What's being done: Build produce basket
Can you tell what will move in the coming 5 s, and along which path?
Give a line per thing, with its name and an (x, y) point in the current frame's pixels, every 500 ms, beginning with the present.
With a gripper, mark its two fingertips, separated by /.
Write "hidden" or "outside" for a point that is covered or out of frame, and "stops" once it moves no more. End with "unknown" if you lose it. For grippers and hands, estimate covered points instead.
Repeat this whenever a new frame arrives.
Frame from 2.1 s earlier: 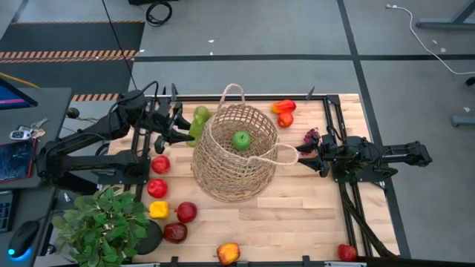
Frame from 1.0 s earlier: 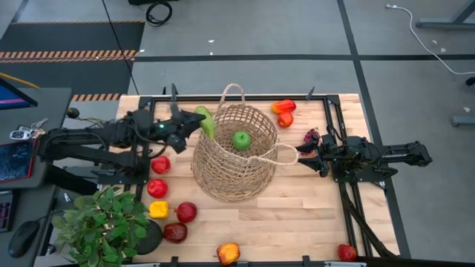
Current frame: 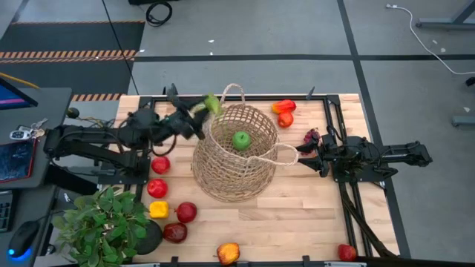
green cucumber: (212, 105) (198, 83) (213, 88) (240, 104) (256, 113) (257, 122) (257, 139) (256, 142) stops
robot's left gripper: (208, 96)/(213, 104) (188, 76)/(195, 80) (214, 94)/(218, 98) (239, 100)/(243, 108) (257, 109)/(253, 114) (256, 116)/(250, 120) (256, 132)/(250, 137) (259, 133)/(249, 139) (258, 115)/(250, 125) (239, 74)/(246, 87) (225, 86)/(230, 97)

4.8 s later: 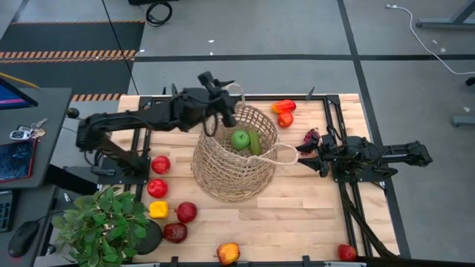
robot's left gripper: (234, 81)/(241, 94) (209, 99)/(213, 108) (201, 144)/(200, 152) (179, 166)/(180, 172) (159, 157)/(164, 169) (153, 156)/(160, 172) (156, 156)/(163, 172) (159, 155)/(168, 168) (156, 155)/(164, 170) stops

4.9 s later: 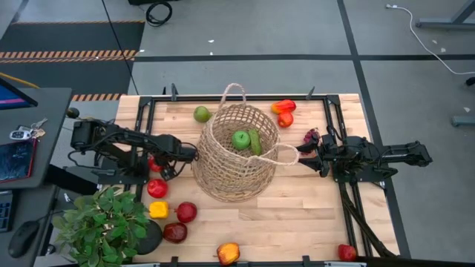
red pomegranate: (157, 162) hidden (183, 113) (195, 109) (209, 115) (216, 116) (217, 116) (218, 116) (222, 115) (226, 114) (228, 113)
robot's left gripper: (157, 156)/(163, 169) (163, 134)/(169, 148) (172, 113)/(181, 126) (192, 101)/(203, 116) (213, 103)/(217, 123) (226, 112)/(214, 122) (226, 111)/(215, 124) (222, 106)/(222, 127) (227, 106)/(233, 123) (228, 107)/(237, 118) (230, 107)/(238, 119)

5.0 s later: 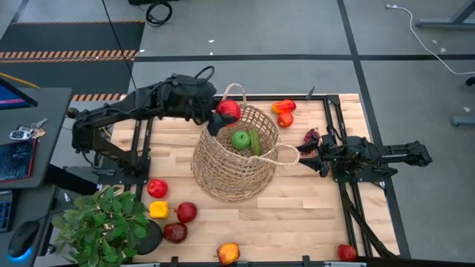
green cucumber: (255, 142) (255, 142) (255, 142) hidden (255, 145) (256, 145) (256, 145) (260, 146) (265, 146) stops
red pomegranate: (228, 113) (249, 120) (253, 120) hidden hidden hidden hidden (228, 139) (232, 141) (232, 140) hidden
green apple: (240, 139) (240, 139) (240, 139) hidden hidden hidden hidden hidden (256, 147) stops
robot's left gripper: (230, 107)/(238, 119) (251, 113)/(257, 130) (257, 115)/(249, 130) (256, 129)/(243, 139) (243, 134)/(233, 148) (232, 130)/(227, 145) (229, 133)/(224, 148) (232, 132)/(230, 148) (240, 131)/(240, 147) (241, 131)/(240, 147) (246, 130)/(248, 147)

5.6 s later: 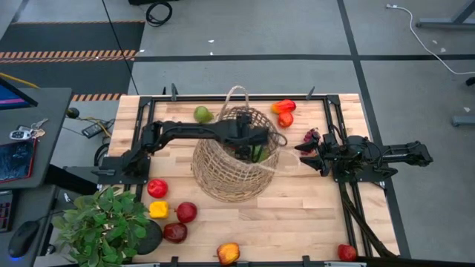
green pear: (203, 114) (203, 114) (203, 114) (203, 114) (203, 114) (203, 114) (203, 114) (203, 114) (204, 115) (205, 113) (206, 97)
robot's left gripper: (247, 124)/(246, 143) (242, 111)/(244, 131) (247, 100)/(249, 123) (208, 108)/(211, 131) (187, 114)/(195, 133) (173, 104)/(188, 118) (180, 103)/(194, 112) (195, 104)/(208, 112) (198, 110)/(210, 118) (199, 110)/(208, 118) (198, 93)/(209, 101)

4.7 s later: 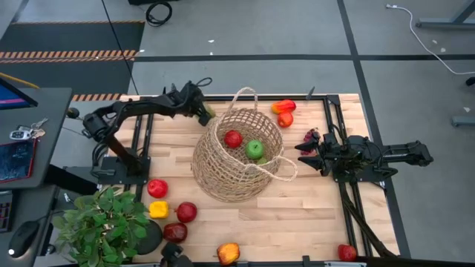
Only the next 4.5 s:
green pear: (205, 112) (206, 87) (212, 85) (221, 100) (229, 116) (229, 115) (231, 119) (237, 121) (244, 124) (250, 125)
robot's left gripper: (198, 107)/(208, 115) (199, 83)/(209, 92) (207, 80)/(215, 89) (224, 91)/(227, 111) (231, 110)/(228, 121) (231, 115)/(228, 117) (231, 108)/(229, 127) (246, 106)/(245, 122) (258, 122)/(251, 130) (252, 119)/(248, 133)

